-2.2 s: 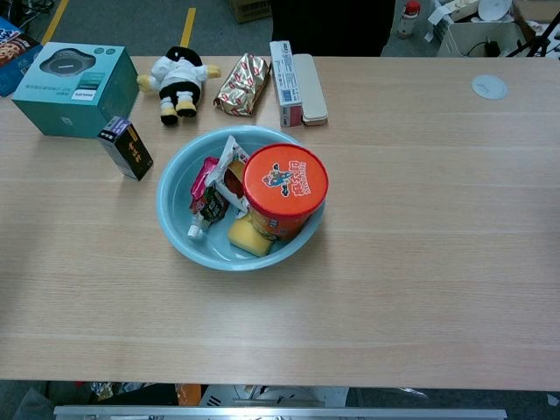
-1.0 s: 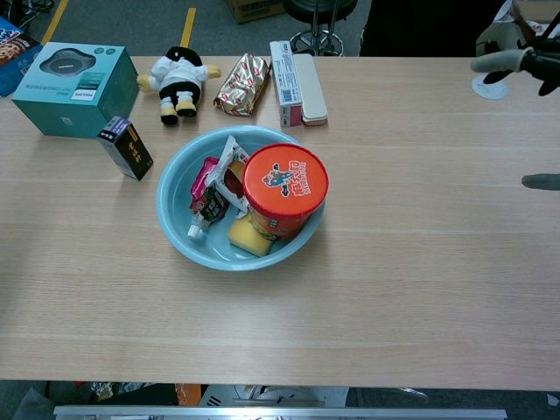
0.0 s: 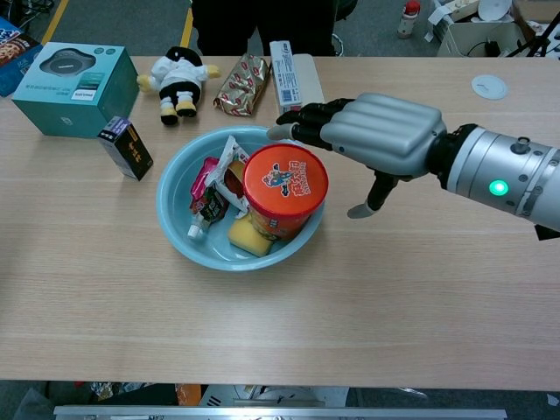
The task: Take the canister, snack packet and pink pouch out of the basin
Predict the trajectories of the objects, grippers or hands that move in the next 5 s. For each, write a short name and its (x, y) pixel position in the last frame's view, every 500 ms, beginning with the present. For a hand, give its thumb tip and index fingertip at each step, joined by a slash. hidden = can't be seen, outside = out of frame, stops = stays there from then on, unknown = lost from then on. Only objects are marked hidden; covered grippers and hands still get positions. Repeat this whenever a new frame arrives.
orange canister with red lid: (284, 191) (284, 191) (279, 189) (276, 187) (279, 180) (283, 171) (335, 93) (405, 82) (410, 112) (414, 133) (433, 143)
five-fingered robot hand: (350, 213)/(269, 134) (327, 218)/(247, 147) (312, 214)/(236, 146) (306, 215)/(230, 150) (307, 208)/(236, 142) (311, 197)/(245, 130) (356, 127)/(292, 48) (421, 111)/(374, 35) (426, 136)/(382, 68) (429, 154)/(381, 83) (428, 156)/(372, 81)

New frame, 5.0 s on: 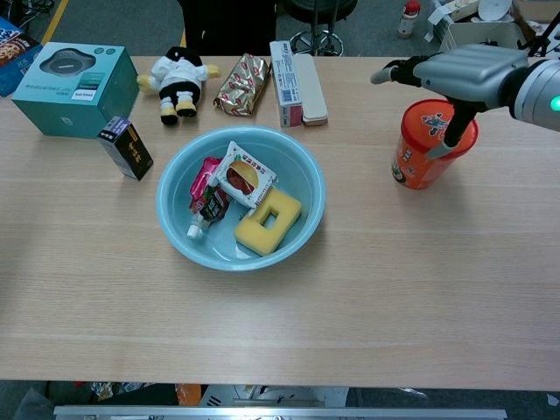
white snack packet: (242, 177) (242, 177) (242, 177) (243, 177) (247, 182) (263, 194) (272, 198) (271, 189) (298, 132) (348, 97) (368, 120)
pink spouted pouch: (207, 196) (207, 196) (207, 196) (207, 196) (211, 199) (226, 208) (237, 209) (240, 207) stops
light blue plastic basin: (241, 198) (241, 198) (241, 198) (241, 198) (243, 200) (253, 208) stops
yellow sponge with a hole: (268, 220) (268, 220) (268, 220) (268, 220) (270, 223) (279, 233) stops
five-fingered robot hand: (428, 156)/(372, 81) (349, 173)/(274, 101) (301, 191)/(226, 132) (268, 203)/(198, 155) (270, 205)/(206, 164) (281, 206)/(232, 176) (287, 202)/(257, 180) (285, 188)/(267, 168) (313, 134)/(303, 110) (362, 99)/(355, 76) (383, 103)/(362, 68)

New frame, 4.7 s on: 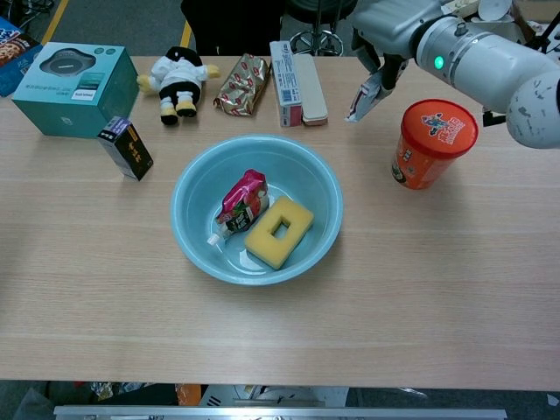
white snack packet: (367, 94) (368, 136) stops
pink spouted pouch: (241, 206) (241, 206) (241, 206) (241, 206) (241, 206) (241, 206) (241, 206) (239, 206) (243, 178) (316, 113) (329, 141)
five-fingered robot hand: (382, 95)/(374, 73) (383, 108)/(353, 64) (321, 141)/(275, 94) (286, 191)/(234, 154) (267, 216)/(217, 185) (267, 214)/(222, 187) (261, 219)/(227, 198) (259, 215)/(235, 200) (264, 184)/(245, 166) (332, 117)/(314, 92) (351, 117)/(318, 78)

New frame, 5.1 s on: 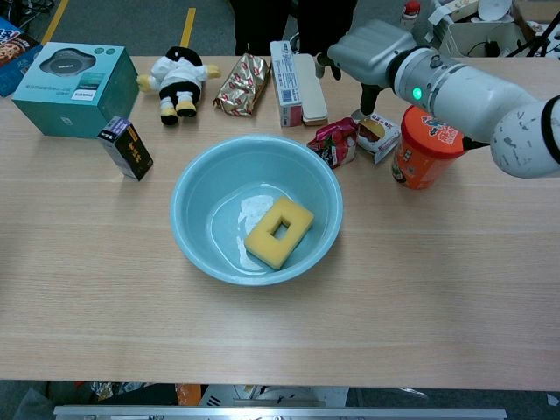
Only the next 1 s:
five-fingered robot hand: (354, 117)/(319, 75) (409, 91)/(372, 29) outside

